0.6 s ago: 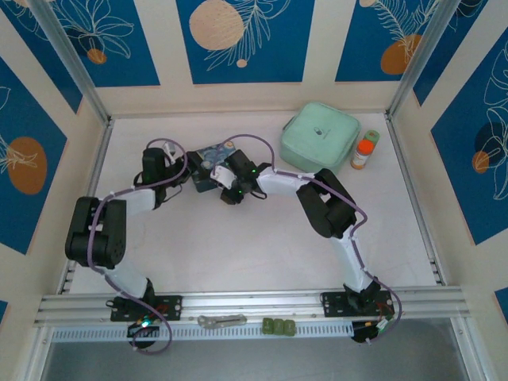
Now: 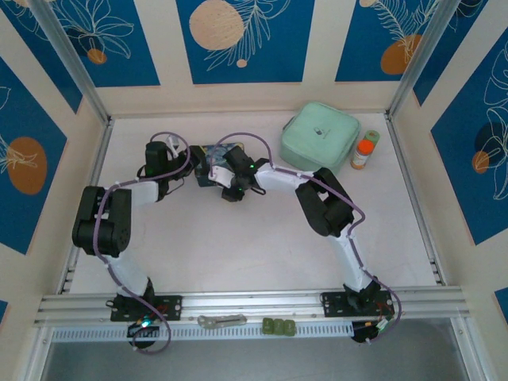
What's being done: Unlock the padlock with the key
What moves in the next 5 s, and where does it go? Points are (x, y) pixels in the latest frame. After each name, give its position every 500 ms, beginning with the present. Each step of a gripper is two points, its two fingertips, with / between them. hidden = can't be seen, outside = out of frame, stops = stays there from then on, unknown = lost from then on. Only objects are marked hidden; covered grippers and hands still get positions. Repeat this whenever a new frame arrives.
robot's left gripper: (198, 160)/(204, 152) (199, 160)/(205, 152) (200, 159)/(206, 151) (192, 165)/(200, 158) (203, 184)/(208, 177) (210, 175)/(214, 169) (204, 176)/(209, 169) (195, 180)/(207, 169) (190, 183)/(205, 170) (183, 183)/(198, 169) (162, 181)/(180, 166)
robot's right gripper: (227, 196)/(229, 190) (223, 194)/(225, 188) (223, 193)/(225, 187) (220, 189)/(223, 184) (218, 188)/(221, 184) (219, 188)/(222, 183) (219, 187)/(222, 183) (248, 201)/(253, 197) (253, 204)/(259, 201) (247, 203)/(260, 196) (272, 167)/(298, 163)

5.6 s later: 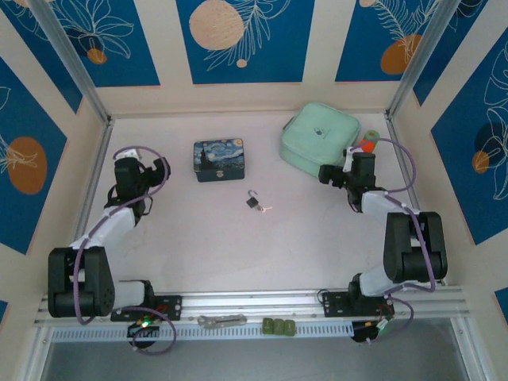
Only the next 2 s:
robot's left gripper: (135, 173)/(160, 162) (132, 177)/(158, 169) (132, 179)/(159, 172) (142, 182)/(170, 180) (146, 184)/(173, 183)
robot's right gripper: (326, 171)/(351, 173) (322, 184)/(348, 184) (324, 177)/(349, 178) stops

